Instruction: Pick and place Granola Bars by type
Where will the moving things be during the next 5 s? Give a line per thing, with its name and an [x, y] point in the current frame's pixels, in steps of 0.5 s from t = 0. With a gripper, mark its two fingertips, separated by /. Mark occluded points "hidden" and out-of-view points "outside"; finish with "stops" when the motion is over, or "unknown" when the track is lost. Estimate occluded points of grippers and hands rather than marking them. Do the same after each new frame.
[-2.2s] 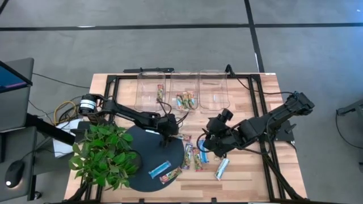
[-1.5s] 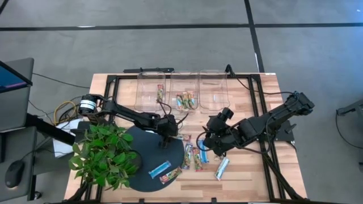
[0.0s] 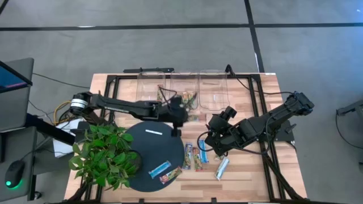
red granola bar: [187, 118] [174, 110] [162, 102] [152, 95] [151, 97] [150, 98] hidden [149, 98] stops
robot's left gripper: [188, 116]/[188, 121] [164, 91]/[165, 95] [144, 84]/[147, 87] [142, 93]/[145, 95] [144, 92]/[149, 96] [153, 96]/[158, 102] [165, 103]/[167, 110] [162, 97]/[165, 104] stops
robot's right gripper: [207, 124]/[212, 115] [206, 124]/[213, 114] [207, 125]/[213, 116] [207, 125]/[213, 116] [207, 125]/[213, 116] [208, 134]/[213, 124] [192, 157]/[191, 146] [180, 174]/[176, 164] [177, 177]/[173, 167] [178, 176]/[175, 168] [178, 172]/[177, 168]

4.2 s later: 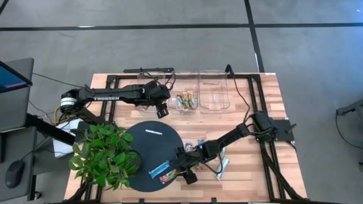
red granola bar with blue back: [171, 175] [171, 172] [172, 169] [173, 159] [174, 148] [176, 138] [177, 133] stops
robot's left gripper: [163, 96]/[166, 103] [163, 96]/[166, 103] [163, 96]/[166, 103] [162, 96]/[166, 103] [162, 96]/[165, 103] [162, 96]/[165, 104] [162, 98]/[165, 105] [168, 114]/[168, 122] [177, 124]/[175, 132] [178, 129]/[176, 136] [177, 127]/[176, 134]
robot's right gripper: [177, 176]/[173, 167] [178, 174]/[176, 170] [178, 170]/[177, 167] [179, 158]/[179, 155] [180, 146]/[180, 143] [181, 133]/[182, 131] [180, 139]/[182, 132] [184, 136]/[185, 127] [199, 131]/[202, 121] [215, 128]/[221, 118] [217, 131]/[223, 122]

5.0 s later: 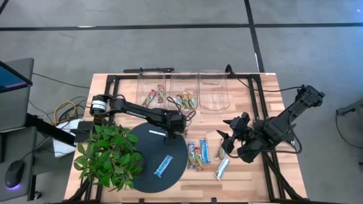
red granola bar with blue back: [176, 132] [176, 131] [177, 131] [183, 128] [177, 106] [167, 93] [162, 93] [158, 95] [157, 101] stops
robot's left gripper: [177, 127]/[176, 134] [175, 127]/[174, 132] [174, 130]/[174, 134] [182, 127]/[181, 131] [180, 106]/[181, 110] [157, 88]/[160, 91] [145, 91]/[148, 94] [148, 90]/[152, 94] [153, 90]/[157, 97] [152, 87]/[155, 95] [151, 87]/[154, 95]
robot's right gripper: [217, 131]/[223, 122] [217, 129]/[223, 120] [217, 128]/[224, 119] [217, 126]/[224, 117] [218, 125]/[224, 117] [218, 125]/[224, 117] [217, 125]/[224, 117] [217, 124]/[224, 116] [214, 132]/[221, 125] [221, 141]/[230, 139] [217, 150]/[226, 150]

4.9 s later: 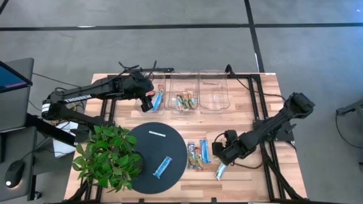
green granola bar with blue back: hidden hidden hidden hidden hidden hidden [201, 123] [191, 101] [188, 100] [181, 100] [173, 100]
robot's right gripper: [218, 149]/[227, 149] [217, 152]/[226, 152] [221, 148]/[225, 148] [220, 146]/[223, 145] [215, 145]/[218, 143] [208, 140]/[211, 138] [194, 119]/[197, 117] [184, 94]/[187, 93] [176, 99]/[179, 99] [176, 97]/[181, 96] [177, 90]/[184, 87]

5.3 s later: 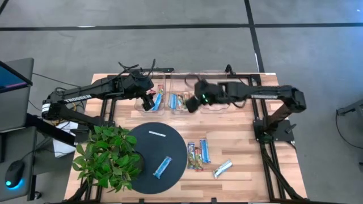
blue granola bar: [204, 151] hidden hidden hidden hidden hidden hidden [206, 117] [205, 122] [205, 131] [206, 140]
robot's right gripper: [188, 100]/[195, 96] [202, 129]/[210, 125] [205, 148]/[213, 145] [202, 155]/[211, 152] [203, 154]/[211, 152] [205, 152]/[211, 150] [206, 150]/[209, 149] [203, 135]/[206, 135] [205, 121]/[207, 120] [202, 144]/[205, 143] [204, 151]/[210, 150]

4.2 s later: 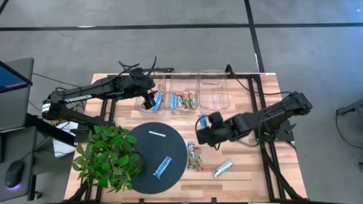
blue granola bar: [205, 126] [206, 135] [206, 144] [207, 153] [208, 154] [210, 155] [204, 152] [194, 136] [183, 119] [171, 113] [170, 110]
robot's left gripper: [153, 83]/[157, 91] [154, 83]/[157, 91] [154, 84]/[158, 92] [154, 84]/[158, 92] [154, 84]/[158, 92] [154, 84]/[158, 92] [154, 84]/[158, 92] [157, 89]/[160, 97] [167, 106]/[165, 114] [170, 111]/[165, 119] [170, 109]/[164, 117]
robot's right gripper: [204, 132]/[206, 131] [206, 148]/[208, 148] [203, 151]/[212, 148] [203, 150]/[213, 148] [202, 150]/[210, 148] [204, 152]/[210, 150] [202, 149]/[206, 147] [189, 134]/[192, 133] [176, 110]/[179, 107] [167, 109]/[169, 104] [166, 106]/[167, 101]

